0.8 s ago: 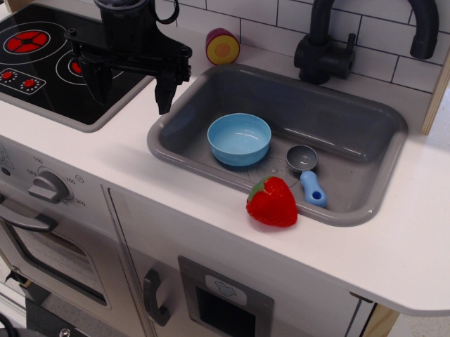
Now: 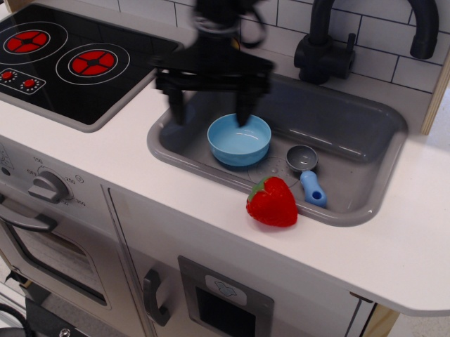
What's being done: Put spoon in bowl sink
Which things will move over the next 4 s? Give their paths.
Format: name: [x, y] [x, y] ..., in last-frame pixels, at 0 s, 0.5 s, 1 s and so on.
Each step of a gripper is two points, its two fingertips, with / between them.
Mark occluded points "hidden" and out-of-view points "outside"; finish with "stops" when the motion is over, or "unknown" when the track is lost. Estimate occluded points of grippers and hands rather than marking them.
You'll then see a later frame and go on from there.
gray spoon with blue handle: [307, 175] [307, 175] [307, 175] [307, 175] [298, 154] [288, 129] [263, 117] [243, 126] [240, 137]
black robot gripper: [179, 124]/[243, 126] [225, 155]/[281, 153] [270, 185]/[319, 179] [295, 200]/[333, 195] [291, 181]/[323, 174] [283, 156]/[310, 145] [261, 141]/[283, 128] [240, 139]/[266, 123] [233, 132]/[268, 114]

